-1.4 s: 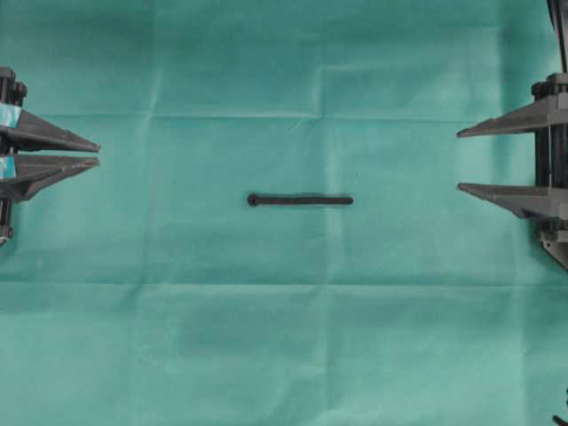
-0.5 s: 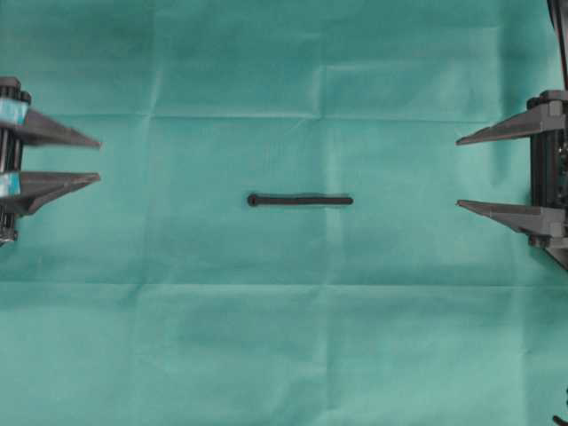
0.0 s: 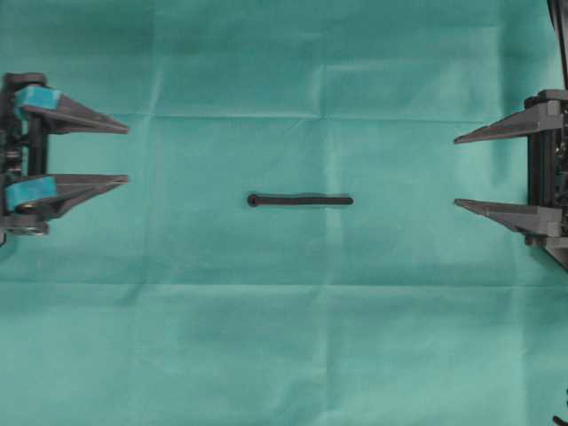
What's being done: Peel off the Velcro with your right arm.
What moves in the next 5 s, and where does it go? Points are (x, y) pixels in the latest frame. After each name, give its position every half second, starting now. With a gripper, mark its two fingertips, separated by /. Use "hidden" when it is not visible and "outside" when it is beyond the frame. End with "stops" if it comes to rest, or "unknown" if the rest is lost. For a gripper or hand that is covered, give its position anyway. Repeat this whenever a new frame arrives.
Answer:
black Velcro strap: (299, 201) (299, 201) (299, 201) (299, 201) (299, 201) (299, 201) (299, 200) (300, 198) (303, 192) (300, 184) (280, 192)
robot's left gripper: (127, 125)/(123, 186) (210, 123)/(210, 181) (283, 130)/(286, 186) (300, 143)/(303, 196) (299, 165)/(302, 213) (305, 178)/(307, 223) (305, 184)/(308, 226) (306, 182)/(310, 223) (305, 199)/(305, 205) (302, 188)/(302, 195) (277, 197)/(277, 204)
robot's right gripper: (465, 204)/(462, 145) (462, 204)/(459, 146) (462, 204)/(459, 146) (463, 206)/(460, 147) (462, 207)/(459, 149) (462, 208)/(459, 151) (464, 208)/(460, 151) (464, 209)/(461, 151) (465, 208)/(462, 151) (469, 210)/(465, 150) (437, 209)/(434, 145)

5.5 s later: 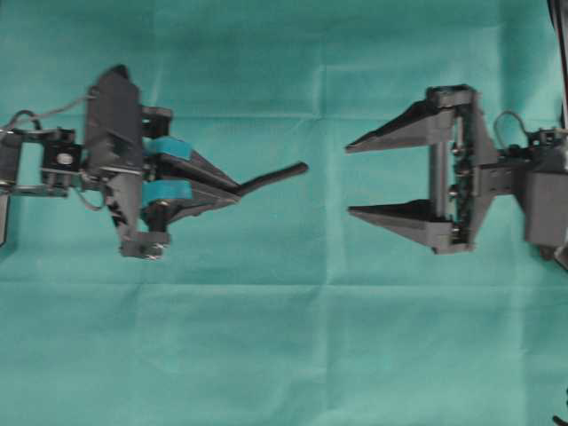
black Velcro strap: (248, 187) (217, 176) (205, 171) (200, 167) (200, 166) (200, 166) (200, 166) (198, 159) stops
robot's left gripper: (242, 191)/(242, 198) (210, 182)/(209, 188) (195, 177)/(195, 183) (194, 173)/(193, 178) (194, 172)/(193, 178) (194, 172)/(194, 178) (194, 172)/(194, 177) (194, 163)/(194, 168) (194, 160)/(194, 165) (194, 159)/(195, 164) (199, 163)/(200, 168)
robot's right gripper: (358, 210)/(354, 149) (304, 184)/(301, 127) (290, 180)/(288, 123) (278, 182)/(276, 124) (270, 183)/(268, 127) (264, 178)/(262, 122) (261, 178)/(258, 122) (259, 177)/(257, 121) (258, 178)/(256, 122) (258, 179)/(255, 124) (249, 178)/(246, 123)

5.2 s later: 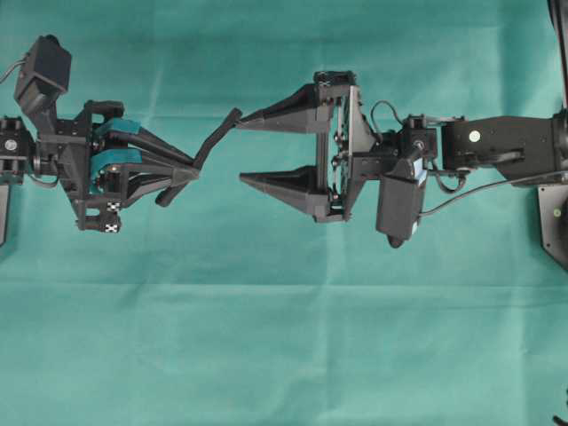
black Velcro strap: (201, 156) (201, 158) (200, 161) (200, 160) (201, 160) (203, 159) (205, 160) (207, 163) (203, 169) (200, 173) (198, 174)
robot's right gripper: (249, 170)/(247, 132) (249, 143)/(248, 140) (249, 141)/(249, 140) (250, 142)/(250, 141) (248, 162)/(247, 161) (240, 172)/(240, 171) (230, 187)/(230, 186) (222, 202)/(222, 201) (217, 215)/(217, 215) (226, 258)/(226, 257) (229, 259)/(229, 258)

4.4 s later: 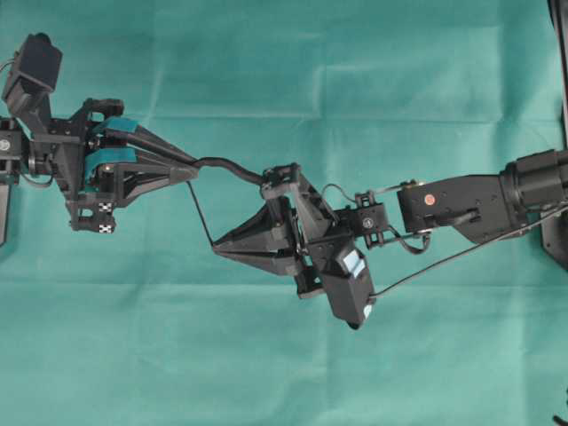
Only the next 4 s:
black Velcro strap: (201, 173) (198, 173) (196, 174) (194, 171) (191, 166) (185, 165) (186, 170) (186, 174) (187, 176)
robot's left gripper: (198, 159)/(198, 164) (197, 158)/(198, 163) (190, 160)/(190, 165) (186, 160)/(186, 166) (176, 162)/(176, 168) (170, 162)/(170, 167) (171, 168)/(171, 175) (171, 171)/(170, 178) (172, 174)/(172, 180)
robot's right gripper: (225, 255)/(224, 255) (229, 258)/(229, 258) (240, 243)/(240, 243) (254, 250)/(248, 231) (280, 222)/(276, 201) (308, 194)/(307, 172) (311, 173)/(313, 151) (315, 173)/(317, 151) (316, 173)/(318, 152)

